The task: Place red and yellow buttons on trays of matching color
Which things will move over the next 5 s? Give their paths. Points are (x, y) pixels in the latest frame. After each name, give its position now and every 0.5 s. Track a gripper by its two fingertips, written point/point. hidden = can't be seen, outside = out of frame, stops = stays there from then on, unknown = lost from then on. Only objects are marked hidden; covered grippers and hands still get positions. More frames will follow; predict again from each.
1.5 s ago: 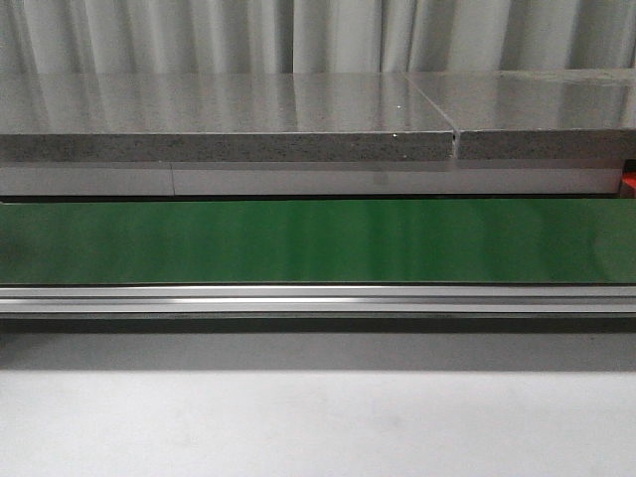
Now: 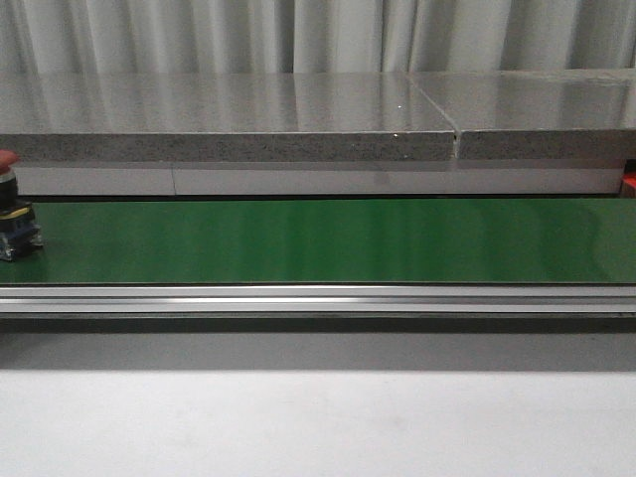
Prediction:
red mushroom push button: (7, 206) (41, 205) (76, 205) (111, 205) (146, 204) (180, 204) (211, 204) (247, 204) (282, 204) (318, 204) (351, 204)
yellow mushroom push button: hidden hidden hidden hidden hidden hidden hidden hidden hidden (21, 201) (49, 201)

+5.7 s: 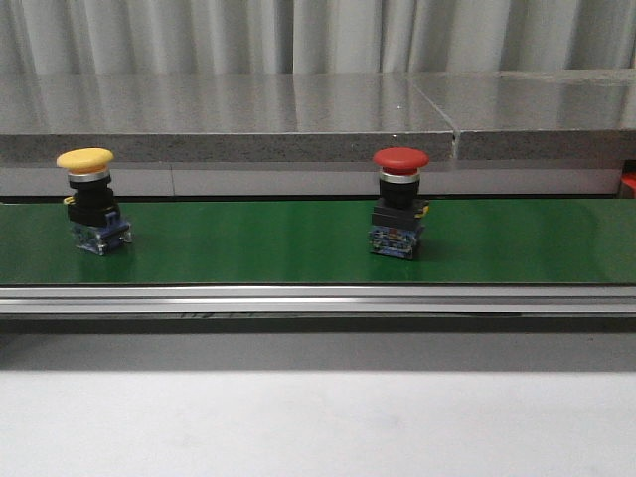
red mushroom push button: (399, 203) (437, 203) (507, 151) (577, 100) (633, 59) hidden hidden hidden hidden hidden hidden
yellow mushroom push button: (94, 201) (128, 201) (164, 200) (200, 200) (236, 200) (271, 199) (307, 199) (341, 199) (375, 199) (411, 199) (449, 198)
robot's right gripper: outside (585, 125)/outside (480, 187)/(538, 178) (501, 157)/(532, 155) outside outside outside outside outside outside (579, 145)/(632, 141)

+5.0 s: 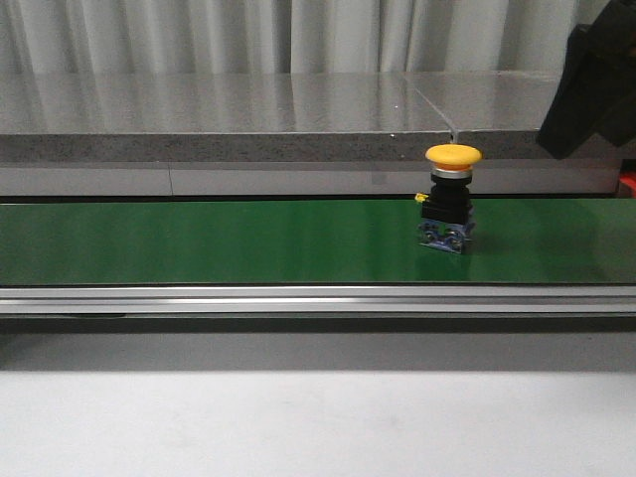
yellow mushroom push button: (449, 198) (486, 198) (537, 186) (621, 139) hidden hidden hidden hidden hidden hidden hidden
robot's right gripper: (579, 145)/(632, 141) (505, 155)/(553, 145) (507, 182)/(532, 175) outside outside outside outside outside outside outside outside

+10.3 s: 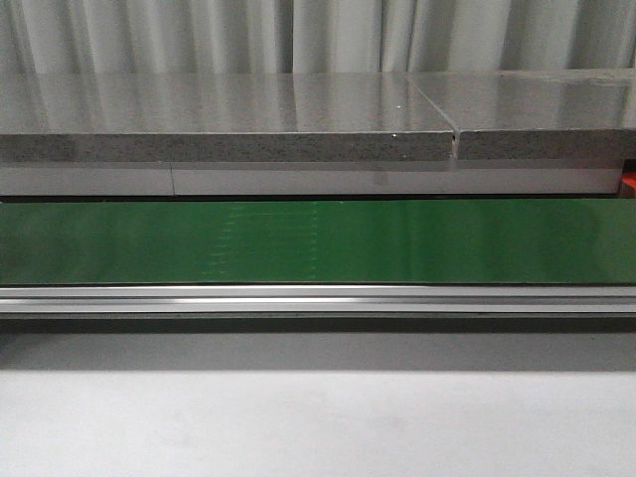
red mushroom push button: hidden hidden hidden hidden (0, 224) (15, 214) (33, 206) (63, 201) (103, 201) (139, 201) (176, 201)

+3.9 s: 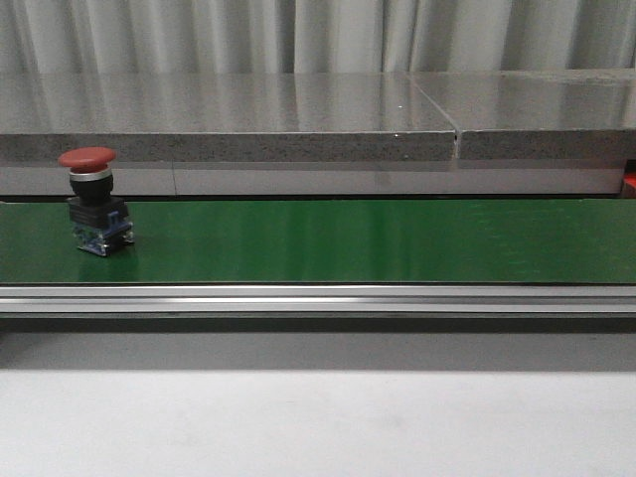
red mushroom push button: (95, 201) (132, 201) (168, 201) (203, 201) (240, 201) (277, 201) (315, 200) (351, 200) (386, 200) (422, 199) (460, 199)
yellow mushroom push button: hidden hidden hidden hidden hidden (0, 203) (13, 201) (42, 201) (74, 201) (108, 200) (145, 200)

